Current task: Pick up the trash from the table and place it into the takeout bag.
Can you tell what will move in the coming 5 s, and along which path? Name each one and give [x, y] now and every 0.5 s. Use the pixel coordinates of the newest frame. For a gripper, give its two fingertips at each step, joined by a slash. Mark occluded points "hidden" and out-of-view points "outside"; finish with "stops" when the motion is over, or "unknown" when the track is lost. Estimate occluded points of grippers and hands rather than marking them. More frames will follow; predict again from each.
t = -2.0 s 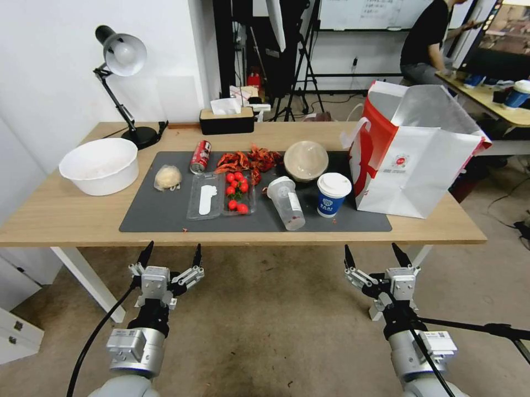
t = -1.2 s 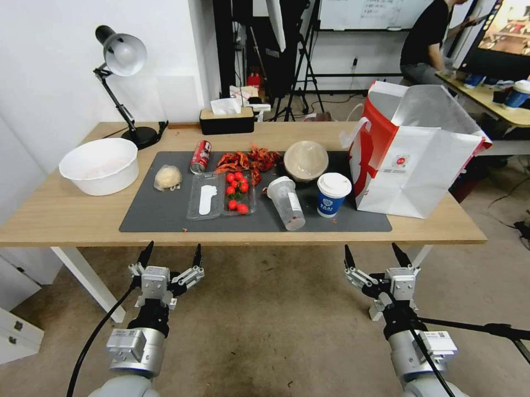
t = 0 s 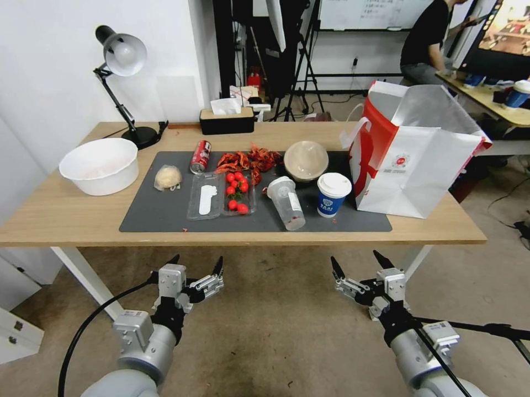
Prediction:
blue paper cup with white lid: [332, 195] [332, 195] [332, 195] [332, 195] [332, 195] [332, 195] [332, 195] [332, 195] [360, 158] [409, 95] [444, 53]
robot's right gripper: [373, 252]/[332, 259] [380, 239]/[339, 247] [384, 196]/[344, 208] [373, 176]/[338, 187] [361, 176]/[329, 187] [362, 186]/[331, 198] [353, 190]/[323, 201] [337, 195]/[313, 204] [336, 194]/[323, 199] [370, 124]/[362, 127] [447, 60]/[438, 60]

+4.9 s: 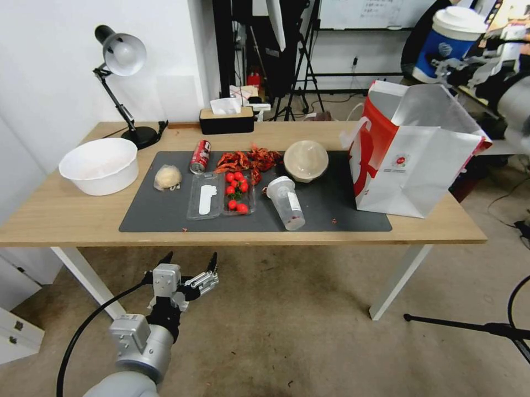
blue paper cup with white lid: [448, 45] [427, 85] hidden hidden hidden hidden hidden hidden hidden hidden hidden
robot's right gripper: [441, 52]/[432, 53] [425, 104]/[417, 103] [427, 108]/[403, 103] [441, 114]/[403, 107] [435, 84]/[396, 82] [402, 141]/[360, 155] [393, 216]/[353, 224] [386, 240]/[348, 246] [370, 219]/[332, 226] [322, 189]/[288, 193] [307, 205]/[273, 212]

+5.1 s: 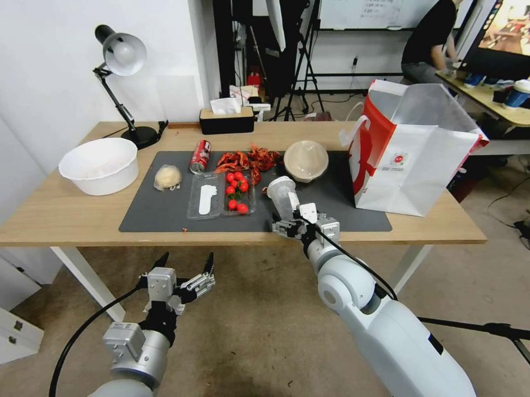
clear plastic cup with lid: [287, 203] [286, 203] [310, 156] [352, 89] [400, 74] [416, 80] hidden hidden hidden hidden hidden
robot's right gripper: [307, 208]/[274, 214] [301, 214]/[276, 218] [300, 212]/[282, 215] [344, 131]/[322, 136] [415, 98]/[391, 95] [438, 100]/[401, 95] [438, 92]/[393, 86] [399, 112]/[355, 120] [401, 179]/[359, 186] [384, 249]/[344, 252] [370, 256]/[331, 262]

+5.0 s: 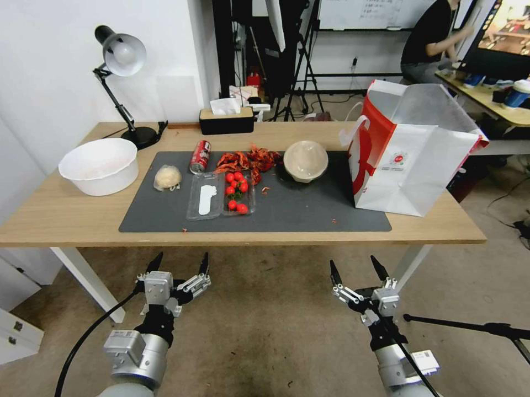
beige paper bowl: [306, 161] [306, 161] [306, 161] [306, 161] [305, 161] [301, 158] [330, 127] [382, 79] [428, 45] [450, 65] hidden
robot's right gripper: [370, 256]/[331, 262] [354, 223]/[320, 221] [331, 193]/[314, 172] [315, 189]/[300, 164] [312, 185]/[301, 162] [311, 175]/[308, 169] [315, 165]/[315, 165] [331, 131]/[330, 131] [453, 68]/[452, 68] [473, 89]/[465, 87] [478, 93]/[440, 87]

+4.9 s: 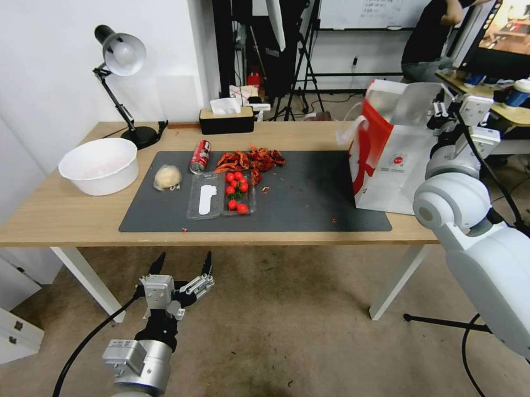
robot's left gripper: [167, 255]/[210, 254] [166, 254]/[209, 253] [166, 253]/[209, 252] [168, 253]/[211, 252] [166, 248]/[209, 248] [133, 227]/[177, 224] [135, 181]/[172, 183] [151, 164]/[184, 169] [158, 172]/[189, 175] [152, 173]/[183, 175] [156, 177]/[183, 176]
robot's right gripper: [477, 94]/[444, 88] [457, 90]/[405, 84] [418, 119]/[369, 123] [409, 213]/[367, 213] [395, 257]/[355, 257] [376, 251]/[337, 254] [376, 248]/[338, 252] [379, 247]/[341, 250] [385, 248]/[346, 251] [386, 250]/[347, 253] [386, 254]/[347, 256]

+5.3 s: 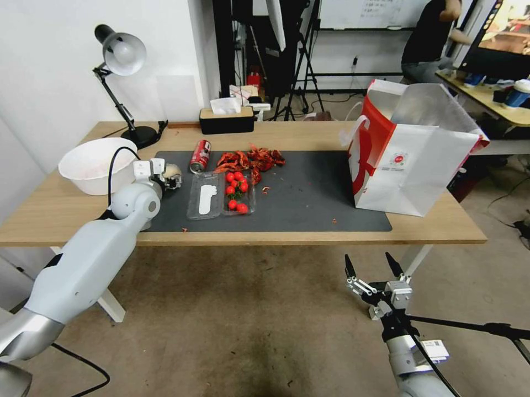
bun in clear plastic wrap: [170, 176] [179, 151] [220, 104] [320, 67] [414, 69] [438, 77] [429, 85] hidden hidden hidden hidden
robot's left gripper: [160, 176]/[179, 175] [168, 172]/[171, 172] [183, 140]/[185, 140] [221, 93]/[223, 93] [340, 70]/[342, 71] [441, 63]/[443, 65] [423, 84]/[428, 89] [407, 72]/[426, 94] [394, 66]/[419, 97] [343, 66]/[371, 90] [228, 98]/[263, 107]
robot's right gripper: [386, 254]/[346, 256] [386, 254]/[346, 256] [386, 254]/[347, 256] [386, 253]/[346, 256] [386, 255]/[346, 257] [398, 258]/[357, 259] [404, 262]/[363, 262] [399, 261]/[358, 262] stops

